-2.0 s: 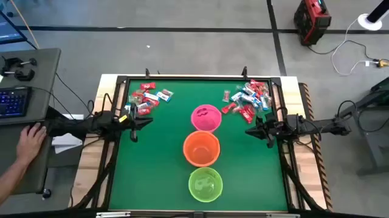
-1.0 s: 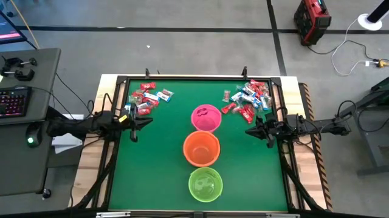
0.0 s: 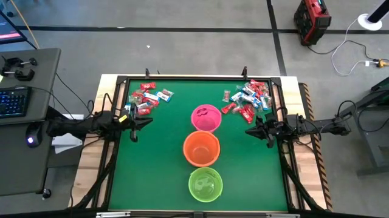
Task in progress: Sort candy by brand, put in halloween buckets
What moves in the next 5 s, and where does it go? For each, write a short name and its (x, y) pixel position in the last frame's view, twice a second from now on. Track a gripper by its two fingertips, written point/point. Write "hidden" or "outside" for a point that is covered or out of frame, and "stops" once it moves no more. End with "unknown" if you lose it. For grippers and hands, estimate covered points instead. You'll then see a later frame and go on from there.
clear-wrapped pink candy: (150, 106) (150, 106) (150, 106) (150, 106) hidden hidden (150, 106) (150, 106) (150, 106) (158, 114) (180, 133)
robot's left gripper: (153, 119)/(153, 120) (153, 119)/(153, 120) (128, 92)/(128, 92) (143, 89)/(143, 89) (161, 100)/(161, 100) (154, 108)/(155, 108) (151, 98)/(155, 101) (150, 104)/(154, 107) (154, 107)/(154, 108) (177, 117)/(177, 117) (187, 140)/(187, 140)

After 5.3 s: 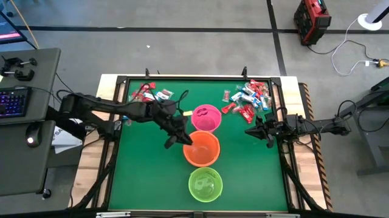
clear-wrapped pink candy: (193, 145) (201, 157) stops
clear-wrapped pink candy: (236, 109) (236, 109) (236, 109) (236, 109) (236, 109) (235, 110) (228, 110) (221, 111) (209, 140) (203, 152) (201, 153)
robot's left gripper: (193, 143)/(192, 145) (182, 121)/(182, 126) (177, 102)/(179, 106) (181, 99)/(183, 101) (172, 99)/(173, 102) (171, 100)/(173, 104) (172, 102)/(174, 106) (176, 95)/(177, 99) (172, 98)/(173, 103) (165, 100)/(167, 106) (161, 86)/(163, 95)
robot's right gripper: (245, 132)/(245, 132) (245, 132)/(245, 132) (255, 107)/(255, 107) (249, 103)/(249, 103) (241, 111)/(242, 109) (238, 112)/(239, 106) (239, 108)/(239, 108) (223, 107)/(223, 107) (207, 144)/(207, 142) (206, 142)/(208, 134) (227, 120)/(229, 112)

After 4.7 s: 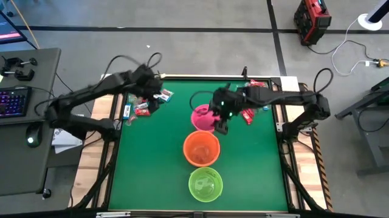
clear-wrapped pink candy: (167, 93) (167, 93) hidden hidden (182, 104) (200, 150) (202, 154) stops
clear-wrapped pink candy: hidden (226, 96) (226, 96) (226, 96) (226, 96) (226, 96) (226, 96) (227, 95) (228, 94) (229, 93) (221, 108)
robot's left gripper: (160, 93)/(163, 101) (168, 86)/(169, 94) (167, 88)/(169, 95) (167, 88)/(167, 89) (183, 111)/(183, 111) (200, 147)/(200, 150) (185, 124)/(185, 134) (170, 93)/(173, 101) (171, 94)/(174, 101) (170, 87)/(175, 94) (165, 86)/(170, 93)
robot's right gripper: (212, 125)/(214, 116) (235, 124)/(237, 116) (236, 122)/(240, 116) (234, 121)/(237, 115) (239, 119)/(242, 112) (237, 122)/(239, 115) (237, 105)/(242, 99) (226, 90)/(234, 90) (224, 94)/(232, 94) (229, 91)/(230, 90) (220, 108)/(220, 108)

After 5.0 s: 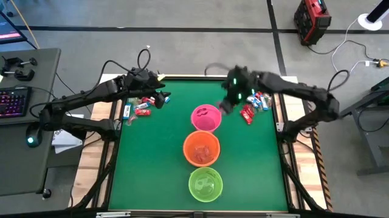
clear-wrapped pink candy: (221, 108) (206, 141) (202, 151) stops
clear-wrapped pink candy: hidden hidden hidden (138, 93) (138, 93) (138, 93) (138, 93) (138, 93) (138, 93) (138, 93) (153, 90)
robot's left gripper: (165, 86)/(170, 93) (165, 87)/(171, 93) (163, 90)/(168, 98) (146, 90)/(151, 97) (137, 87)/(145, 91) (138, 91)/(142, 93) (141, 88)/(142, 88) (133, 89)/(139, 94) (134, 91)/(140, 95) (133, 93)/(134, 93) (148, 85)/(148, 85)
robot's right gripper: (220, 108)/(220, 108) (206, 145)/(207, 143) (206, 150)/(207, 140) (216, 130)/(216, 117) (225, 117)/(227, 105) (227, 122)/(229, 111) (225, 122)/(227, 110) (221, 120)/(222, 108) (220, 119)/(222, 108) (219, 119)/(221, 107) (226, 115)/(228, 104)

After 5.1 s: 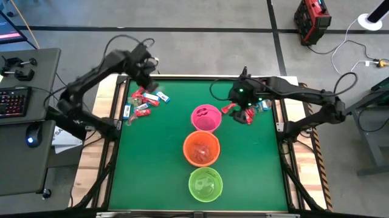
clear-wrapped pink candy: (156, 89) (189, 130) (199, 153) (198, 156) stops
clear-wrapped pink candy: (250, 108) hidden hidden (250, 108) (250, 108) (250, 108) (250, 108) (247, 106) (222, 116) (215, 128) (207, 140)
robot's left gripper: (155, 90)/(155, 90) (190, 132)/(190, 132) (195, 146)/(195, 150) (174, 104)/(177, 112) (168, 100)/(173, 104) (168, 95)/(173, 99) (167, 93)/(172, 98) (150, 81)/(156, 86) (151, 83)/(156, 89) (150, 85)/(155, 91) (151, 87)/(156, 91)
robot's right gripper: (230, 115)/(233, 104) (234, 113)/(238, 101) (231, 119)/(237, 109) (243, 101)/(253, 96) (249, 106)/(257, 104) (251, 108)/(260, 109) (253, 108)/(256, 108) (254, 109)/(254, 109) (219, 118)/(219, 118) (206, 149)/(206, 148) (211, 142)/(211, 133)

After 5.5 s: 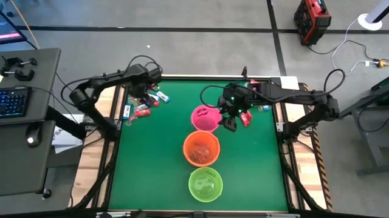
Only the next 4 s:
clear-wrapped pink candy: (135, 101) (135, 101) (135, 102) (136, 102) (156, 116) (183, 136) (200, 149) (204, 153) (204, 153)
robot's left gripper: (134, 98)/(139, 101) (133, 101)/(139, 103) (133, 99)/(138, 100) (136, 102)/(137, 102) (152, 106)/(152, 106) (192, 137)/(192, 137) (198, 140)/(197, 146) (182, 99)/(185, 106) (172, 80)/(176, 85)
robot's right gripper: (219, 124)/(220, 115) (222, 129)/(224, 120) (222, 129)/(224, 120) (221, 129)/(222, 119) (238, 128)/(240, 118) (239, 120)/(242, 110) (243, 121)/(246, 111) (240, 92)/(248, 87) (234, 83)/(243, 85)

